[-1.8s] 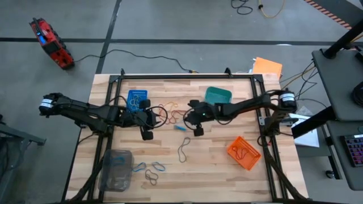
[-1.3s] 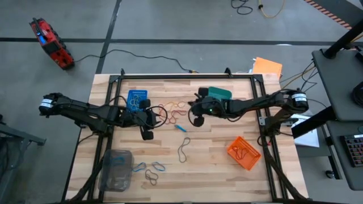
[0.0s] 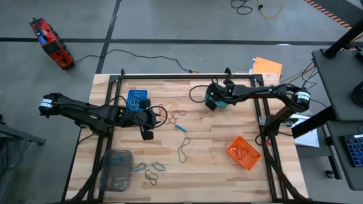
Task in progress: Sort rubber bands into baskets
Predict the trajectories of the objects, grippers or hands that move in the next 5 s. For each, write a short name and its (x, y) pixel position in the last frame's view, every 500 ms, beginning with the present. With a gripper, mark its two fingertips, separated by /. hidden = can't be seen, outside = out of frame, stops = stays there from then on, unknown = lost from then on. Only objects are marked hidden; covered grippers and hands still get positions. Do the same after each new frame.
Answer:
robot's left gripper: (161, 116)/(161, 121) (161, 116)/(161, 121) (161, 116)/(162, 121) (162, 116)/(162, 121) (162, 116)/(162, 121) (161, 116)/(162, 121) (161, 119)/(162, 123) (161, 120)/(162, 124) (161, 120)/(162, 124) (163, 119)/(164, 123) (167, 122)/(168, 126)
robot's right gripper: (214, 93)/(215, 92) (214, 94)/(217, 91) (207, 95)/(209, 93) (199, 101)/(201, 97) (192, 116)/(192, 111) (193, 124)/(193, 120) (194, 124)/(193, 120) (196, 123)/(196, 119) (206, 123)/(206, 119) (203, 121)/(203, 117) (202, 121)/(203, 116)

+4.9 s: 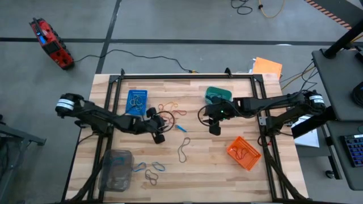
robot's left gripper: (167, 122)/(168, 126) (167, 123)/(169, 126) (167, 122)/(169, 126) (169, 125)/(169, 125) (170, 122)/(170, 122) (168, 124)/(168, 126) (170, 124)/(171, 129) (170, 126)/(170, 126) (171, 123)/(171, 123) (172, 118)/(172, 118) (171, 112)/(171, 112)
robot's right gripper: (203, 121)/(203, 116) (202, 121)/(203, 116) (202, 121)/(203, 116) (202, 121)/(202, 116) (197, 120)/(198, 114) (197, 120)/(197, 115) (197, 120)/(197, 115) (198, 120)/(198, 115) (198, 121)/(199, 116) (193, 118)/(193, 112) (192, 118)/(193, 112)

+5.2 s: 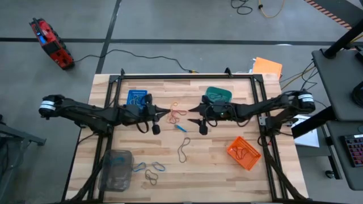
robot's left gripper: (170, 111)/(170, 111) (170, 110)/(170, 110) (170, 110)/(170, 110) (170, 109)/(170, 110) (164, 120)/(164, 123) (167, 123)/(168, 127) (166, 124)/(166, 128) (166, 129)/(166, 129) (167, 126)/(167, 126) (170, 124)/(170, 127) (172, 123)/(172, 126)
robot's right gripper: (187, 119)/(188, 111) (175, 119)/(176, 110) (164, 119)/(164, 110) (165, 113)/(165, 112) (175, 114)/(175, 114) (184, 110)/(184, 110) (192, 106)/(192, 106) stops

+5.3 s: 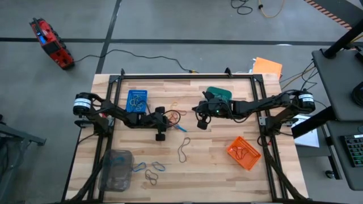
robot's left gripper: (170, 124)/(170, 126) (170, 126)/(170, 126) (173, 122)/(173, 122) (174, 118)/(174, 118) (176, 116)/(176, 116) (177, 116)/(177, 116) (177, 115)/(178, 117) (172, 107)/(174, 115) (164, 102)/(166, 109) (164, 102)/(166, 109) (162, 99)/(165, 106)
robot's right gripper: (192, 109)/(192, 109) (192, 109)/(192, 109) (190, 112)/(190, 112) (186, 118)/(187, 114) (176, 122)/(177, 115) (169, 121)/(170, 116) (170, 118)/(170, 118) (176, 118)/(176, 118) (199, 129)/(199, 129) (228, 144)/(228, 144) (237, 147)/(237, 147)

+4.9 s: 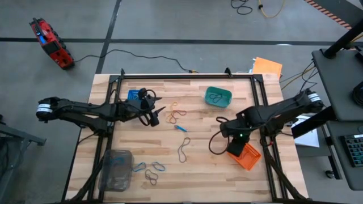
robot's left gripper: (162, 99)/(165, 106) (162, 99)/(165, 107) (162, 99)/(165, 107) (162, 99)/(165, 107) (164, 111)/(165, 119) (168, 116)/(169, 123) (176, 122)/(175, 129) (180, 123)/(179, 130) (178, 127)/(178, 130) (178, 128)/(178, 128) (175, 128)/(175, 128)
robot's right gripper: (238, 148)/(238, 148) (242, 150)/(242, 150) (241, 148)/(242, 147) (226, 145)/(228, 141) (205, 135)/(206, 131) (191, 132)/(191, 126) stops

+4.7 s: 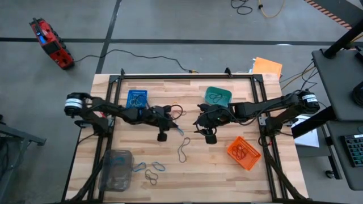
blue rubber band: (179, 130) (179, 130) (179, 130) (177, 131) (175, 132) (173, 133) (156, 141) (138, 148) hidden hidden hidden
robot's left gripper: (178, 127)/(178, 127) (175, 127)/(175, 128) (176, 125)/(175, 128) (175, 125)/(174, 129) (174, 127)/(174, 127) (173, 128)/(173, 128) (160, 136)/(160, 136) (139, 146)/(139, 146) (119, 160)/(119, 160) (111, 162)/(111, 162) (111, 159)/(111, 161)

